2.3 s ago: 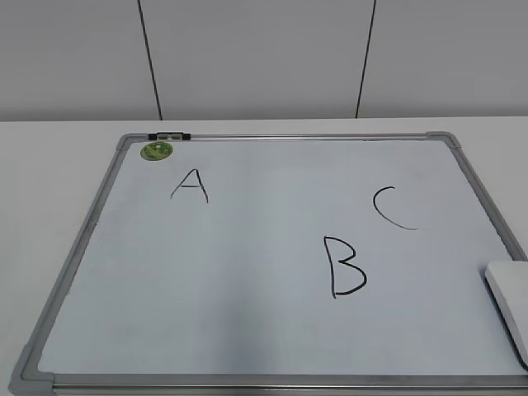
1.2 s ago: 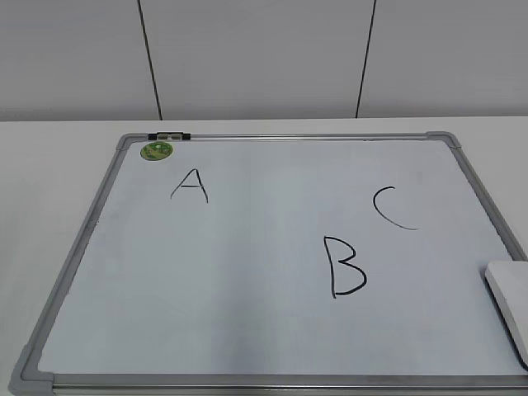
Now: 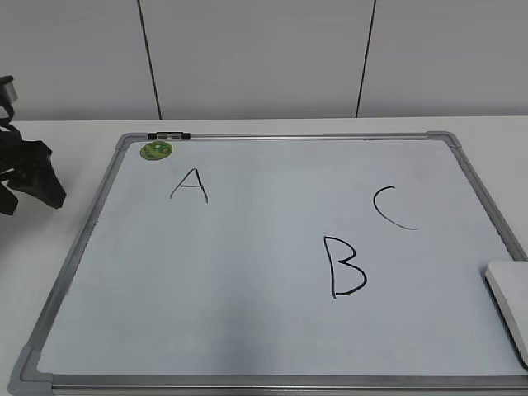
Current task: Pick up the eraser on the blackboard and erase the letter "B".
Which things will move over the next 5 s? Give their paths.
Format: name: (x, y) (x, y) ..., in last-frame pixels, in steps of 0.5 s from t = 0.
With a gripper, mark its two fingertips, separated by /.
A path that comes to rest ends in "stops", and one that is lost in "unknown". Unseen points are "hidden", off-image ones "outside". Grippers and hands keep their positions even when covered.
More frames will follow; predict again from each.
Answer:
robot's left gripper: (46, 181)/(88, 176) (85, 211)/(111, 206) (89, 208)/(113, 204) (92, 209)/(115, 206) (101, 209)/(123, 207) (108, 211)/(121, 209) (105, 213)/(118, 211) (103, 217)/(116, 214) (110, 219)/(112, 218) stops

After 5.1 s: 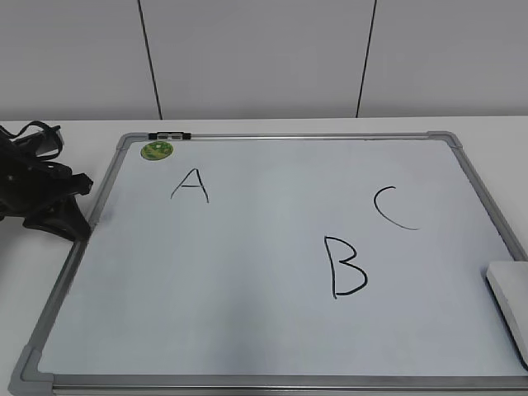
white eraser: (525, 314) (525, 314) (525, 314) (525, 309) (526, 295) (456, 241) (386, 228) (369, 240) (367, 241) (349, 252) (327, 265)
robot's right gripper: outside outside (515, 308)/outside (506, 330)/outside (515, 315)/outside (449, 261)/(492, 253) (355, 235)/(391, 223) (347, 251)/(377, 235) (351, 257)/(376, 237) (336, 263)/(361, 242) (307, 291)/(328, 262)

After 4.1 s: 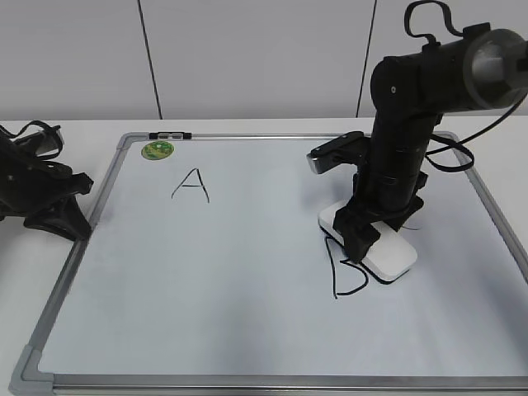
white eraser: (367, 241) (346, 254) (324, 267) (321, 268) (342, 256) (362, 243) (373, 239) (373, 238) (411, 202) (452, 164) (464, 167)
gray-framed whiteboard: (290, 260) (289, 260) (289, 261) (290, 260) (294, 257) (297, 255) (286, 256) (283, 256) (281, 256) stops
robot's left gripper: (110, 219)/(112, 219) (110, 219)/(112, 219) (110, 219)/(112, 219) (110, 219)/(112, 219) (113, 219)/(115, 218) (110, 220)/(112, 219) (96, 224)/(98, 224) (94, 225)/(96, 225) stops
robot's right gripper: (351, 256)/(376, 237) (330, 267)/(354, 244) (302, 295)/(323, 264) (302, 295)/(323, 264) (338, 268)/(364, 245) (353, 259)/(380, 240) (361, 254)/(388, 234) (361, 252)/(388, 232) (352, 206)/(381, 188) (411, 166)/(447, 156) (456, 174)/(495, 171)

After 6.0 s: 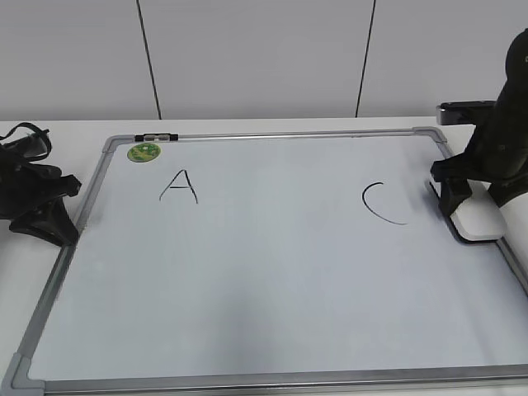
robot's left gripper: (89, 226)/(92, 225) (89, 226)/(92, 225) (88, 226)/(92, 225) (76, 214)/(92, 212) (74, 173)/(93, 169) (54, 97)/(74, 91) outside outside outside stops
robot's right gripper: (447, 212)/(485, 209) (446, 216)/(484, 213) (446, 200)/(489, 197) (456, 178)/(500, 175) (466, 137)/(512, 135) (515, 77)/outside outside outside stops

